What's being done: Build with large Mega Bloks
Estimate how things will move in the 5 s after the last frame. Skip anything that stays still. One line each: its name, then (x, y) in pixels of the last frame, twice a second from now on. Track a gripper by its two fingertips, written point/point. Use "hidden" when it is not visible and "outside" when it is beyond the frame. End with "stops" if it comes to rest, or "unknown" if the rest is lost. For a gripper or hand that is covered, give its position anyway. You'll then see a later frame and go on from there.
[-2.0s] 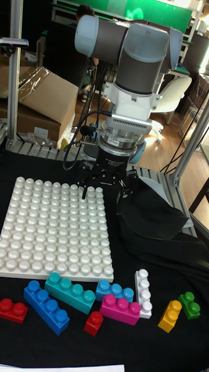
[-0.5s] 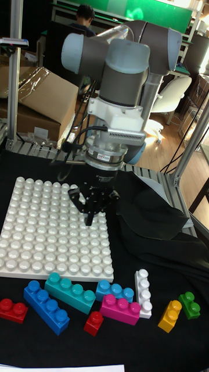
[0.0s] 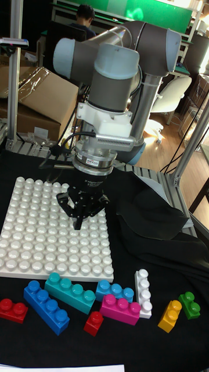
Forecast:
black two-finger gripper: (75, 229)/(79, 229) (55, 238)/(71, 234) (38, 246)/(55, 240) (22, 254)/(33, 248) (6, 262)/(12, 255) outside outside outside outside outside (0, 297)/(0, 283)

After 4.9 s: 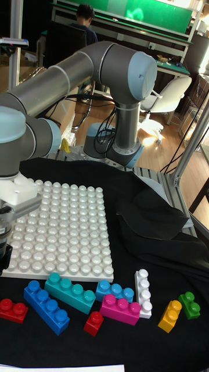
black two-finger gripper: (0, 297)/(0, 283) (0, 296)/(0, 284) (0, 295)/(0, 284) (0, 295)/(0, 283) outside outside outside outside outside (0, 278)/(0, 277) (0, 273)/(0, 275)

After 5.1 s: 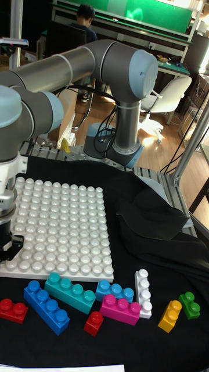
long yellow block: hidden hidden hidden hidden (2, 253) (1, 249) (0, 245) (0, 247) (0, 247) (0, 246) (0, 245)
black two-finger gripper: (0, 272)/(0, 274) (0, 269)/(0, 271) (0, 265)/(0, 267) (0, 264)/(4, 266) (0, 263)/(8, 265) (0, 258)/(7, 260) (0, 254)/(5, 256) (0, 255)/(6, 257) (0, 256)/(6, 258) (0, 255)/(5, 257) (0, 254)/(4, 257)

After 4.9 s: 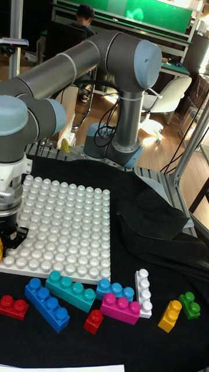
black two-finger gripper: (0, 255)/(4, 257) (0, 254)/(2, 256) (0, 253)/(1, 255) (0, 252)/(1, 255) (0, 253)/(3, 256) (0, 254)/(5, 257) (0, 253)/(6, 256) (0, 251)/(8, 254) (0, 250)/(10, 253) (0, 248)/(6, 250) (0, 247)/(5, 248)

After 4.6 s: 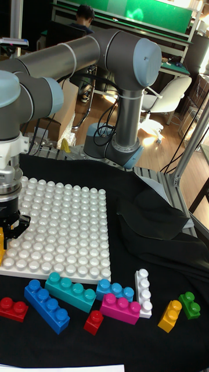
black two-finger gripper: (0, 247)/(5, 249) (1, 247)/(5, 248) (1, 246)/(5, 247) (1, 246)/(4, 247) (1, 246)/(2, 246) (0, 245)/(0, 246) (0, 246)/(0, 246) (0, 253)/(2, 253) (0, 262)/(6, 261) (0, 277)/(7, 270) (0, 294)/(7, 281)

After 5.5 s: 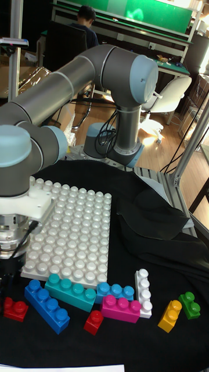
red two-stud block: (13, 310) (13, 310) (9, 296) (5, 282) (2, 268) (7, 258) (12, 253) (16, 253) (19, 254) (20, 256) (21, 258)
black two-finger gripper: (0, 312)/(7, 292) (6, 318)/(12, 303) (4, 302)/(11, 291) (2, 286)/(10, 279) (0, 270)/(8, 266) (2, 260)/(15, 260) (5, 254)/(21, 256) (10, 254)/(25, 257) (12, 256)/(27, 258) (13, 258)/(28, 260) (14, 260)/(29, 262)

